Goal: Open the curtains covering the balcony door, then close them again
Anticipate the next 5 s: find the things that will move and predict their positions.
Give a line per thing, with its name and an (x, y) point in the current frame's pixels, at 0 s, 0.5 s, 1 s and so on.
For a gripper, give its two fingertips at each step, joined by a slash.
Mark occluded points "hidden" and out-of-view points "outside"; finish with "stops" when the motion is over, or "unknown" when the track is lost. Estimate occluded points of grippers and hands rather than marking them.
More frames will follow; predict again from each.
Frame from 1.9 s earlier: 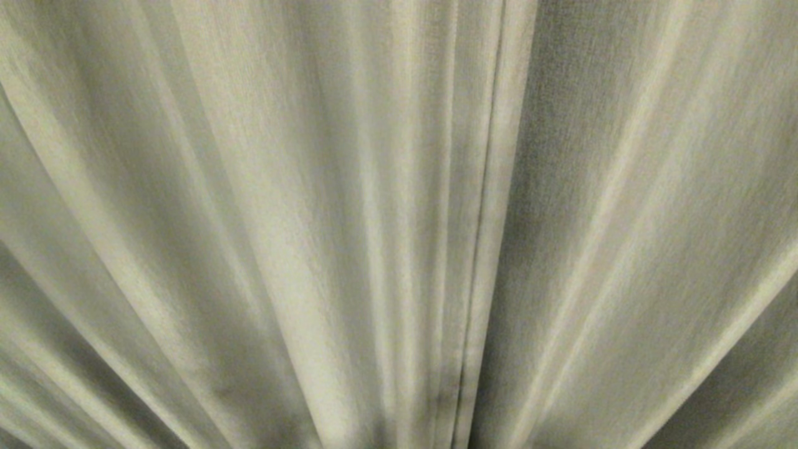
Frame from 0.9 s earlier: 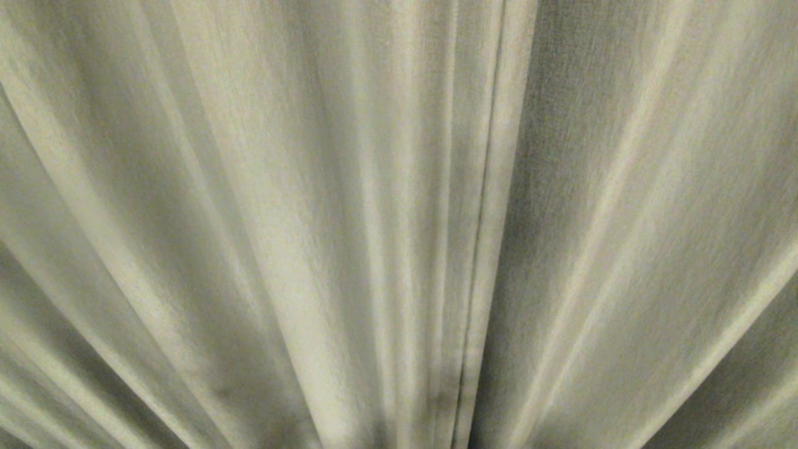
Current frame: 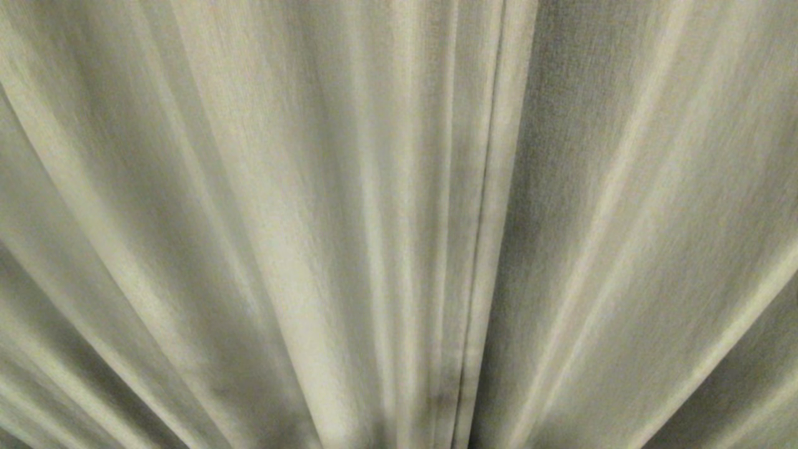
brown blackout curtain: (237, 222) (237, 222) (237, 222) (237, 222) (237, 222) (237, 222) (237, 222) (236, 222) (233, 221) (222, 220) (213, 221)
brown blackout curtain: (640, 228) (640, 228) (640, 228) (640, 228) (640, 228) (640, 228) (640, 228) (639, 228) (635, 228) (622, 228) (614, 227)
robot's left gripper: outside outside outside outside outside/(32, 32) (27, 79)/(116, 64) (76, 75)/(156, 65) (125, 80)/(150, 77) (81, 59)/(84, 59) (19, 44)/(22, 43) outside

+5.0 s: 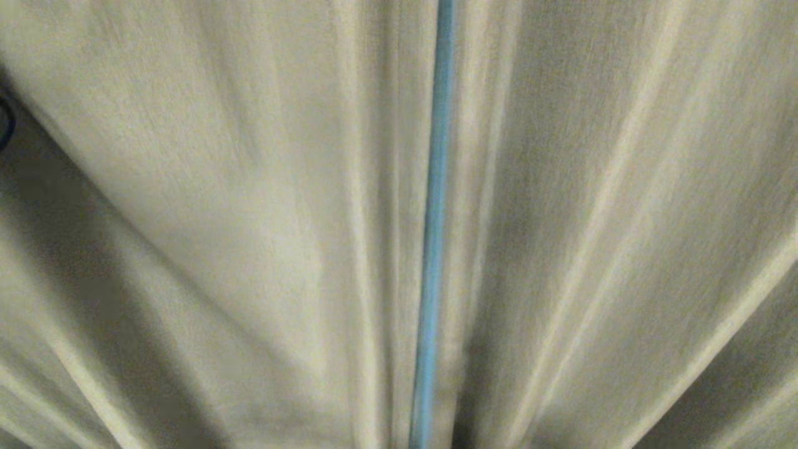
brown blackout curtain: (213, 221) (206, 221) (187, 224) (160, 230) (135, 237) (126, 243) (121, 249) (111, 262) (107, 273) (105, 280) (88, 325)
brown blackout curtain: (614, 227) (608, 226) (604, 225) (603, 225) (609, 227) (642, 236) (685, 259) (715, 302) (730, 343) (735, 369) (747, 395)
sheer peach curtain: hidden (247, 222) (247, 222) (247, 222) (247, 222) (247, 222) (247, 222) (241, 220) (229, 219) (219, 218) (218, 218)

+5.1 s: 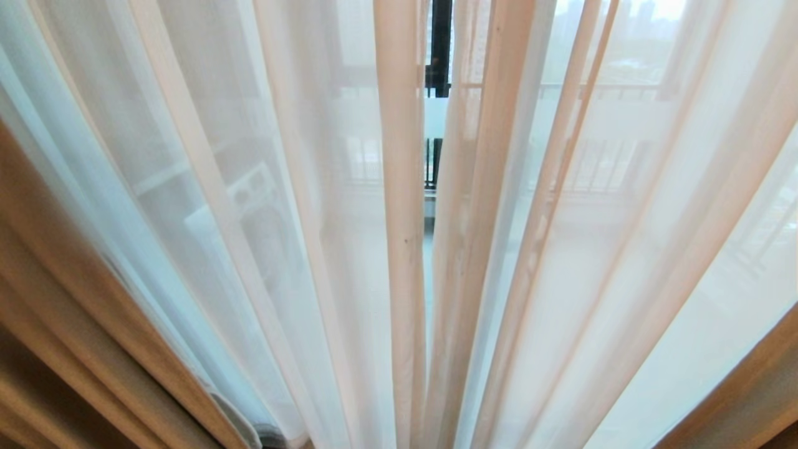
brown blackout curtain: (82, 339) (47, 394) (35, 414) (36, 416) (37, 417) (34, 420) (32, 420) (32, 418) (29, 422) (31, 419) (35, 417)
brown blackout curtain: (751, 402) (767, 421) hidden hidden hidden hidden hidden hidden hidden hidden hidden
robot's left gripper: outside outside outside outside (97, 304)/(99, 303) (76, 387)/(79, 387) outside outside outside stops

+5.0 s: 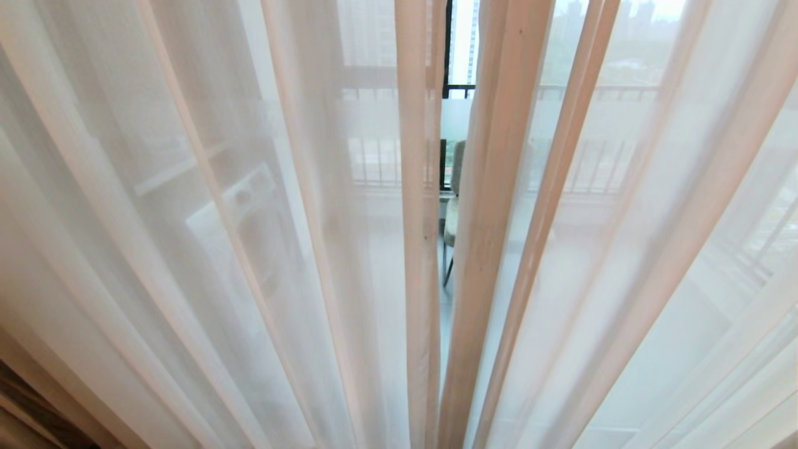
robot's left gripper: outside outside outside outside outside outside outside outside (77, 66)/(74, 72) outside outside

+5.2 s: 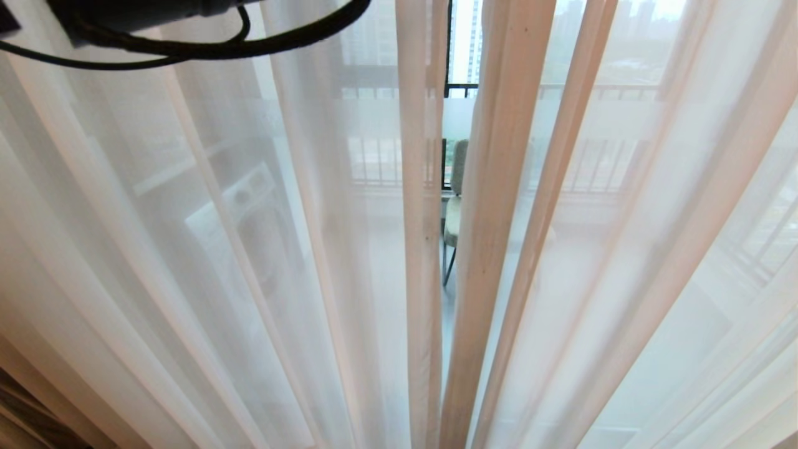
sheer peach curtain: (227, 217) (227, 217) (227, 217) (226, 217) (222, 218) (212, 220) (197, 225) (179, 229) (157, 232) (146, 233) (143, 234)
robot's left gripper: outside outside outside (398, 1)/(478, 8) (425, 21)/(439, 23) (394, 10)/(396, 10) outside outside/(252, 0) outside (146, 7)/(149, 7) (143, 28)/(145, 28)

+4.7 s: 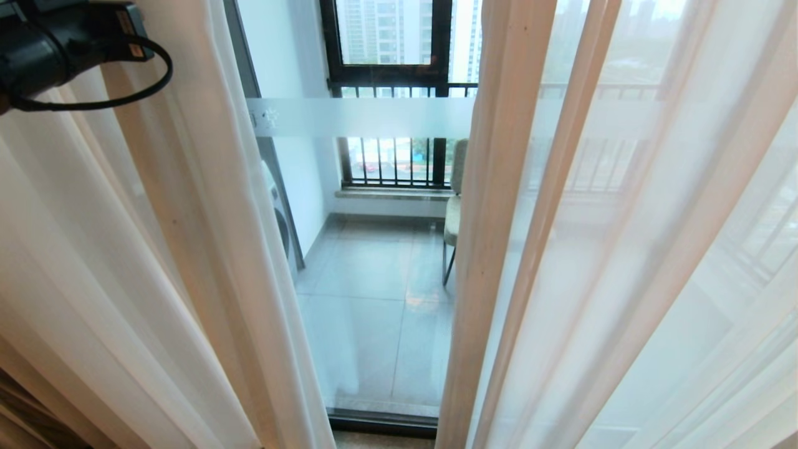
brown blackout curtain: (30, 422) (30, 421) (36, 415) (44, 404) (52, 390) (58, 378) (65, 365) (72, 349) (74, 343) (72, 345) (70, 348)
sheer peach curtain: (143, 233) (144, 234) (153, 231) (163, 226) (173, 219) (179, 215) (185, 210) (189, 206) (187, 206) (179, 209) (156, 217)
robot's left gripper: (142, 20)/(145, 20) (148, 31)/(150, 31) (151, 32)/(154, 32) (154, 33)/(157, 33) (153, 34)/(156, 34) (153, 35)/(156, 35) (155, 40)/(158, 40) (155, 40)/(157, 40) (149, 38)/(151, 38) (93, 35)/(95, 35) (4, 46)/(6, 46)

